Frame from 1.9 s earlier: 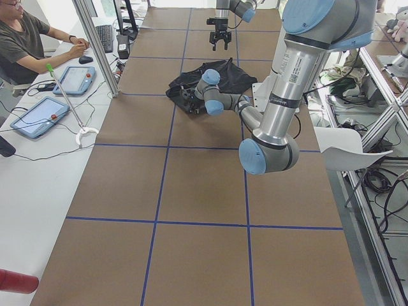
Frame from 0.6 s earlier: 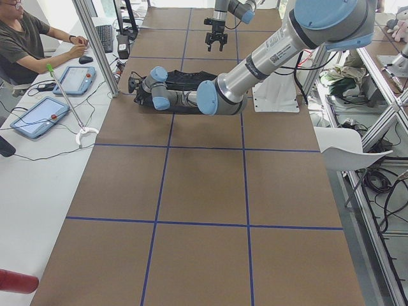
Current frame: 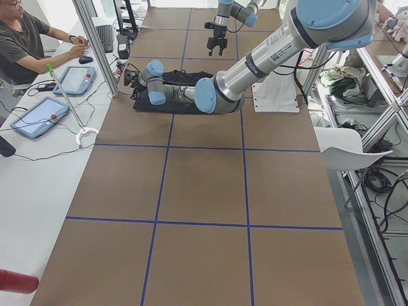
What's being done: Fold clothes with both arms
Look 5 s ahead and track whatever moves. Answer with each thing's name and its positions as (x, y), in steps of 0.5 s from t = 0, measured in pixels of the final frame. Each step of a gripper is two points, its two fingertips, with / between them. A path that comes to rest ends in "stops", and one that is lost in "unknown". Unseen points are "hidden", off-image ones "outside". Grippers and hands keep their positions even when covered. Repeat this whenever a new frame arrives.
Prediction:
robot's left gripper: (132, 97)/(132, 89) (145, 103)/(146, 88) (155, 108)/(156, 93) (156, 111)/(157, 96) stops
robot's right gripper: (210, 56)/(220, 56) (219, 66)/(223, 62) (225, 74)/(222, 68) (223, 82)/(220, 77) (223, 83)/(220, 79) (220, 80)/(220, 80) (220, 74)/(220, 74) (227, 69)/(227, 69) (227, 70)/(226, 66) (218, 69)/(224, 63) (213, 70)/(223, 67)

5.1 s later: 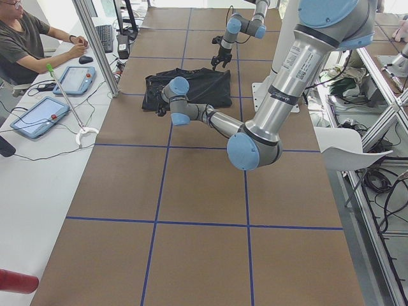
robot's left gripper: (157, 112)/(157, 96) (157, 112)/(157, 96) (157, 112)/(157, 96) (157, 112)/(157, 96) (157, 112)/(157, 97) (157, 114)/(157, 98) (161, 112)/(160, 97) (196, 104)/(191, 88) (223, 108)/(217, 95) (234, 108)/(229, 97) (234, 109)/(229, 99)
robot's right gripper: (214, 70)/(223, 68) (217, 74)/(226, 71) (220, 75)/(230, 72) (221, 76)/(230, 73) (221, 76)/(227, 73) (222, 75)/(222, 74) (222, 73)/(223, 73) stops

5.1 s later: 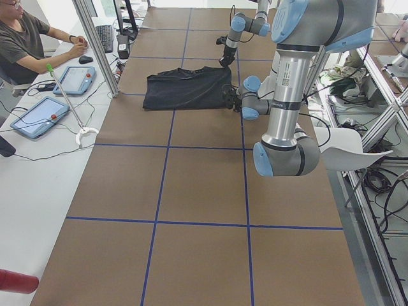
black T-shirt: (187, 89) (187, 89) (187, 89) (188, 89) (189, 88) (190, 87) (183, 87) (176, 87) (175, 88) stops
robot's left gripper: (234, 109)/(229, 99) (233, 107)/(229, 99) (230, 102)/(230, 101) (229, 97)/(229, 97) (233, 90)/(233, 90) (218, 81)/(218, 81) (188, 86)/(188, 86) (167, 89)/(167, 89) (158, 96)/(158, 96) (149, 101)/(146, 93) (148, 99)/(143, 84)
robot's right gripper: (223, 71)/(224, 71) (223, 71)/(224, 71) (223, 71)/(224, 71) (224, 70)/(225, 70) (228, 65)/(229, 65) (222, 59)/(222, 59) (196, 58)/(197, 58) (179, 61)/(180, 61) (170, 65)/(171, 65) (153, 66)/(163, 64) (151, 66)/(164, 64)

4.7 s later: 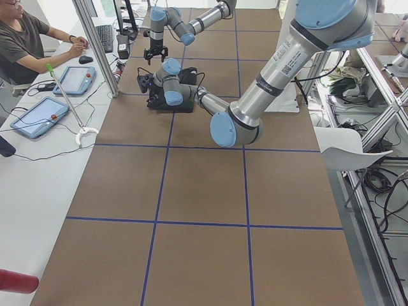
robot's left gripper: (147, 100)/(143, 88) (149, 98)/(146, 84) (149, 108)/(153, 95) (142, 136)/(152, 123) (135, 171)/(149, 156) (149, 205)/(162, 186) (160, 208)/(173, 188) stops
robot's right gripper: (151, 66)/(162, 63) (153, 65)/(165, 63) (166, 56)/(172, 51) (177, 38)/(180, 32) (188, 23)/(188, 18) (197, 16)/(197, 11) (199, 13)/(198, 8) (199, 15)/(199, 10) (197, 12)/(198, 6) stops

